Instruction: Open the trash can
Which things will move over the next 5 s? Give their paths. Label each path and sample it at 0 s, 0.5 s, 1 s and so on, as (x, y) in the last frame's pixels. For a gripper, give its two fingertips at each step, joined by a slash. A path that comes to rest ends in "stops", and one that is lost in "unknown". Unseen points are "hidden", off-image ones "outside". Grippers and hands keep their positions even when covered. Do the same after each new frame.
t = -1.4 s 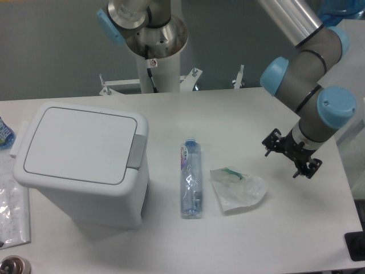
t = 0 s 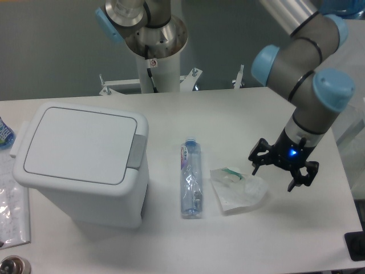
gripper: (288, 189)/(255, 174) (269, 199)/(230, 182) (249, 191)/(209, 175) (202, 175)/(162, 160) (187, 175)/(148, 159) (185, 179)/(146, 165) (180, 169)/(140, 155) (174, 170)/(135, 156) stops

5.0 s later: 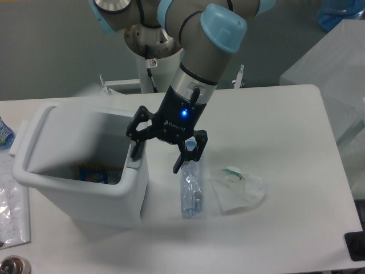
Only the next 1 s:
white trash can: (83, 160) (80, 157) (78, 154)
gripper: (174, 171)/(135, 157) (175, 171)/(136, 156) (206, 177)/(165, 163)

